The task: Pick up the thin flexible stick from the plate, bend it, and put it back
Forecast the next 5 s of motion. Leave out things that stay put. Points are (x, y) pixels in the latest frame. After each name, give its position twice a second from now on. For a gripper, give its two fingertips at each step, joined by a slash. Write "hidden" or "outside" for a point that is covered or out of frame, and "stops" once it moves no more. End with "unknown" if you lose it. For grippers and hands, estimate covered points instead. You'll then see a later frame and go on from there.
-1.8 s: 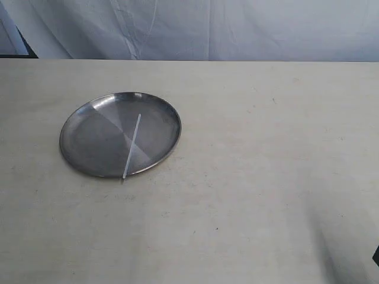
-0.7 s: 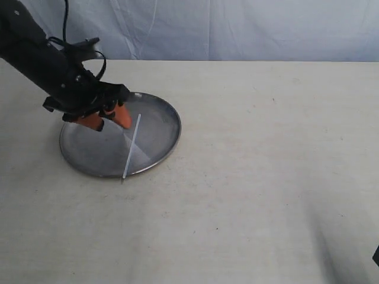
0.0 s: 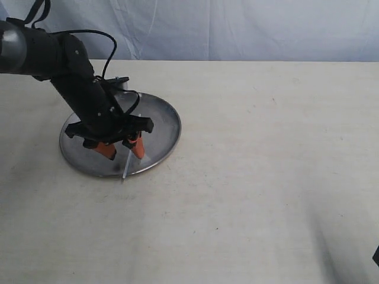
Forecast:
thin flexible glow stick: (132, 146) (132, 146) (132, 146) (132, 146) (135, 143) (140, 129) (179, 122) (188, 127) (194, 127) stops
robot's left gripper: (118, 159)/(145, 157) (119, 157)/(145, 158) (119, 158)/(145, 158) (122, 165)/(143, 165) (133, 163)/(136, 163) (143, 142)/(145, 142) (175, 153)/(177, 154) (183, 161)/(185, 162) (187, 164)/(189, 165) (189, 163)/(190, 164) (191, 164)/(192, 165)
robot's right gripper: outside outside outside outside outside outside outside outside (240, 70)/(257, 87) (197, 77)/(217, 91) (193, 78)/(195, 79)

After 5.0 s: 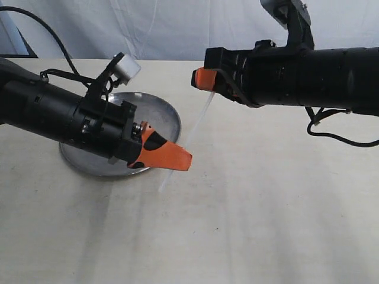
thin flexible glow stick: (195, 128) (197, 129) (195, 138) (193, 144) (194, 144) (195, 140) (196, 128) (177, 121) (156, 128) (175, 148) (182, 151)
robot's left gripper: (191, 164)/(192, 165) (195, 164)/(195, 165) (194, 168)/(194, 169) (195, 167)/(195, 169) (199, 160)/(199, 162) (200, 155)/(200, 157) (200, 141)/(200, 142) (172, 109)/(173, 110) (168, 106)/(168, 106) (150, 107)/(150, 107) (145, 122)/(150, 122)
robot's right gripper: (193, 78)/(195, 79) (194, 76)/(195, 76) (188, 99)/(188, 99) (178, 113)/(179, 113) (172, 121)/(173, 121) (173, 122)/(174, 122) (176, 126)/(177, 126) (170, 132)/(170, 132) (157, 144)/(158, 144) (183, 134)/(184, 134) (199, 125)/(200, 125)

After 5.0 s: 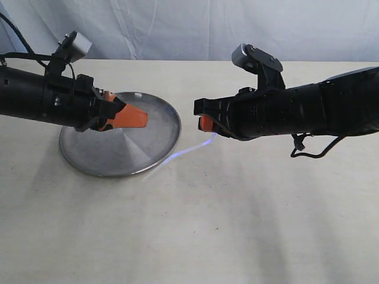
thin flexible glow stick: (182, 151) (171, 145) (166, 138) (173, 129) (179, 122) (178, 123) (176, 129) (175, 136) (175, 143) (169, 153) (167, 160)
robot's left gripper: (145, 122)/(150, 122) (146, 155)/(161, 160) (160, 170)/(160, 170) (174, 161)/(174, 162) (184, 142)/(184, 143) (179, 135)/(179, 135) (177, 134)/(177, 135) (178, 139)/(178, 140) (180, 144)/(180, 144) (179, 151)/(179, 152) (175, 160)/(176, 160)
robot's right gripper: (199, 125)/(200, 125) (187, 119)/(188, 120) (182, 111)/(183, 111) (192, 114)/(192, 114) (192, 117)/(192, 117) (182, 128)/(183, 128) (175, 140)/(176, 140) (171, 150)/(172, 150) (174, 160)/(174, 160) (167, 171)/(168, 170) (166, 181)/(166, 181)

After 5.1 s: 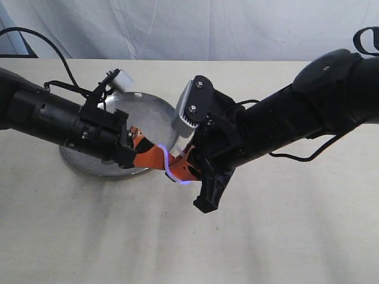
thin flexible glow stick: (166, 161) (164, 161) (163, 161) (160, 169) (159, 170) (157, 165) (151, 155) (140, 138) (130, 120) (126, 120) (126, 125)
robot's left gripper: (175, 162)/(176, 162) (172, 166)/(173, 166) (172, 166)/(172, 166) (169, 168)/(170, 168) (164, 180)/(164, 180) (161, 169)/(161, 169) (157, 150)/(158, 151) (139, 144)/(140, 144) (120, 126)/(121, 126) (126, 146)/(127, 146) (127, 147)/(127, 147)
robot's right gripper: (166, 184)/(167, 183) (164, 186)/(164, 185) (165, 184)/(165, 183) (162, 184)/(161, 183) (161, 191)/(160, 190) (160, 180)/(160, 179) (152, 195)/(160, 167) (167, 180)/(181, 153) (192, 147)/(211, 127) stops

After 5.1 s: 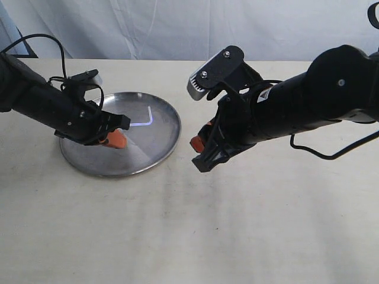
thin flexible glow stick: (126, 125) (126, 134) (127, 142) stops
robot's left gripper: (127, 147)/(127, 147) (125, 147)/(129, 147) (116, 122)/(137, 120) (90, 84)/(90, 84) (46, 104)/(46, 104) (46, 104)/(46, 104) (46, 104)/(46, 104) (46, 104)/(46, 104) (46, 104)/(46, 104) (40, 98)/(40, 98) outside
robot's right gripper: (192, 148)/(211, 128) (192, 148)/(211, 128) (193, 148)/(211, 130) (210, 154)/(210, 154) (242, 153)/(242, 153) (378, 93)/outside outside outside stops

